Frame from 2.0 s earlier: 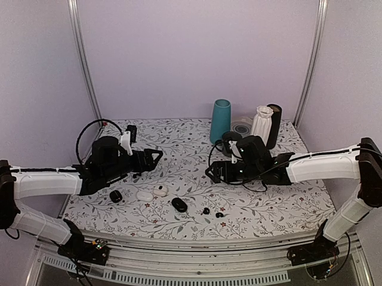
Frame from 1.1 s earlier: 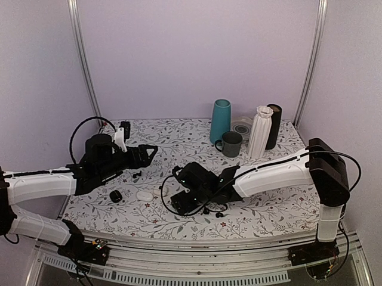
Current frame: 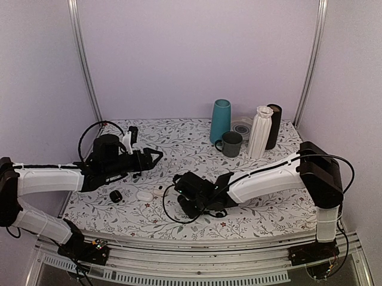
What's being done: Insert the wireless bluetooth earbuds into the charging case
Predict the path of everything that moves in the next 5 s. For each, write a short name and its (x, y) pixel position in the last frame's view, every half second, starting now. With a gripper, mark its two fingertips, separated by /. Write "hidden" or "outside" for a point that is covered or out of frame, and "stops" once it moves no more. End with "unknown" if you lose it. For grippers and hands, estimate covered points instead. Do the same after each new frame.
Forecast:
black oval charging case: (184, 202) (190, 182) (196, 171) (197, 166) (197, 165) (196, 156) (192, 151) (192, 149) (192, 153) (194, 155) (195, 156)
robot's left gripper: (149, 157)/(162, 154) (165, 161)/(174, 160) (192, 164)/(195, 164) (197, 169)/(200, 169) (199, 167)/(200, 167) (195, 155)/(197, 155) (188, 152)/(190, 154) (189, 150)/(189, 153) (189, 154)/(188, 157) (190, 155)/(189, 158) (192, 157)/(191, 160)
robot's right gripper: (184, 206)/(192, 200) (191, 188)/(199, 182) (197, 177)/(206, 170) (199, 174)/(208, 167) (199, 174)/(208, 167) (192, 171)/(213, 157) (209, 157)/(224, 149) (201, 158)/(211, 150) (204, 149)/(213, 144) (209, 148)/(216, 143) (202, 156)/(212, 147)

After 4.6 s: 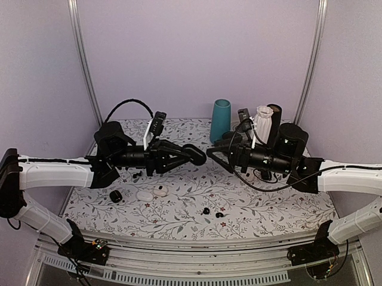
black oval charging case: (195, 154) (195, 156) (195, 156) (196, 154) (197, 152) (196, 149) (185, 144) (179, 140) (177, 139) stops
black earbud: (220, 215) (220, 215) (220, 215) (220, 215) (220, 215) (220, 215) (220, 215) (220, 215) (220, 215) (216, 212) (213, 209)
robot's left gripper: (191, 154)/(190, 158) (192, 157)/(191, 160) (192, 157)/(191, 160) (194, 155)/(193, 158) (194, 156)/(193, 158) (191, 150)/(191, 152) (179, 145)/(179, 148) (173, 140)/(173, 143) (172, 142)/(173, 144) (172, 142)/(172, 144) (168, 140)/(169, 142)
robot's right gripper: (207, 153)/(214, 145) (202, 155)/(213, 146) (201, 156)/(211, 145) (201, 153)/(214, 143) (207, 146)/(221, 139) (208, 151)/(220, 144) (216, 160)/(230, 155) (224, 196)/(235, 193) (226, 213)/(231, 212) (220, 219)/(222, 219) (217, 209)/(218, 209)

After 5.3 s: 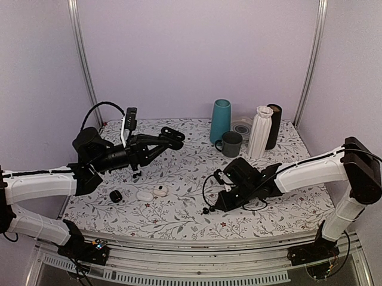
black earbud: (213, 209) (213, 209) (213, 209) (213, 209) (211, 209) hidden (209, 208) (209, 208) (207, 209) (202, 215) (204, 219)
black earbud: (206, 211) (206, 211) (206, 211) (206, 211) (205, 211) (200, 210) (195, 207) stops
robot's right gripper: (216, 206)/(219, 205) (210, 200)/(214, 199) (213, 204)/(216, 202) (216, 212)/(220, 211) (212, 212)/(216, 212) (200, 211)/(203, 211) (202, 199)/(205, 199) (214, 200)/(216, 200) (211, 208)/(212, 208) (207, 213)/(209, 212) (205, 210)/(212, 206)

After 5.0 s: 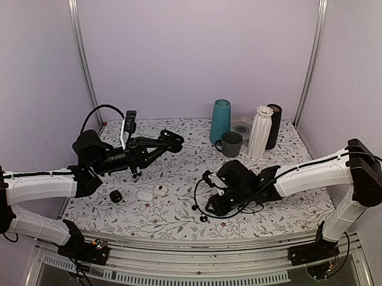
black earbud: (204, 219) (204, 219) (204, 219) (203, 219) (203, 219) (202, 219) (202, 219) (202, 216) (202, 212) stops
robot's right gripper: (206, 210)/(212, 206) (200, 218)/(204, 212) (200, 223)/(204, 218) (200, 223)/(204, 218) (200, 224)/(204, 218) (200, 221)/(204, 216) (199, 220)/(203, 215) (200, 217)/(203, 213) (202, 214)/(206, 211) stops

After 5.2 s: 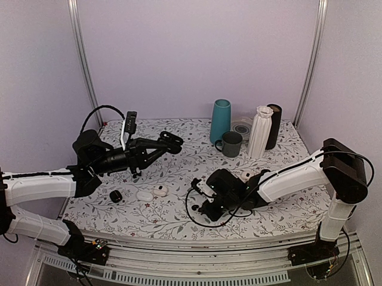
black oval charging case: (171, 142) (177, 147) (182, 150) (187, 151) (192, 152) (193, 154) (192, 152) (192, 149) stops
black earbud: (201, 210) (209, 186) (209, 171) (203, 163) (197, 155) (196, 157) (195, 156) (195, 152) hidden hidden hidden
robot's left gripper: (166, 145)/(166, 147) (172, 152)/(173, 155) (178, 154)/(178, 157) (186, 157)/(185, 160) (188, 155)/(186, 158) (188, 156)/(187, 159) (189, 154)/(187, 158) (188, 152)/(187, 155) stops
robot's right gripper: (202, 210)/(203, 209) (211, 192)/(212, 191) (219, 161)/(220, 160) (207, 152)/(207, 151) (199, 156)/(200, 155) (197, 158)/(198, 157) (195, 157)/(198, 153) (196, 156)/(200, 150) (203, 145)/(208, 141) (200, 151)/(207, 145) (200, 150)/(208, 144)

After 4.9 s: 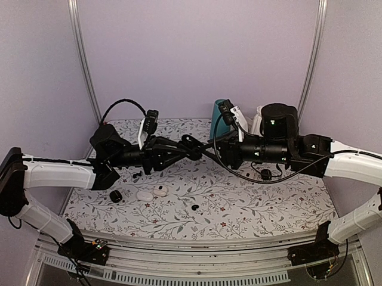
black oval charging case: (192, 147) (191, 149) (190, 150) (180, 145) (168, 138) (161, 134) (160, 134) (160, 135) (162, 137) stops
black earbud: (195, 207) (195, 207) (195, 207) (195, 207) (195, 207) (196, 207) (200, 207) (204, 207) (213, 205) stops
robot's left gripper: (187, 150)/(186, 153) (188, 152)/(187, 155) (186, 152)/(185, 155) (171, 144)/(171, 147) (157, 133)/(158, 135) (155, 136)/(156, 139) (155, 136)/(156, 139) (155, 137)/(156, 140) stops
robot's right gripper: (200, 150)/(208, 144) (200, 154)/(208, 147) (201, 152)/(211, 145) (211, 159)/(220, 152) (200, 191)/(208, 186) (189, 199)/(198, 195) (192, 208)/(205, 202) (205, 209)/(218, 203) (218, 203)/(231, 198) (215, 200)/(225, 197) (213, 201)/(222, 198)

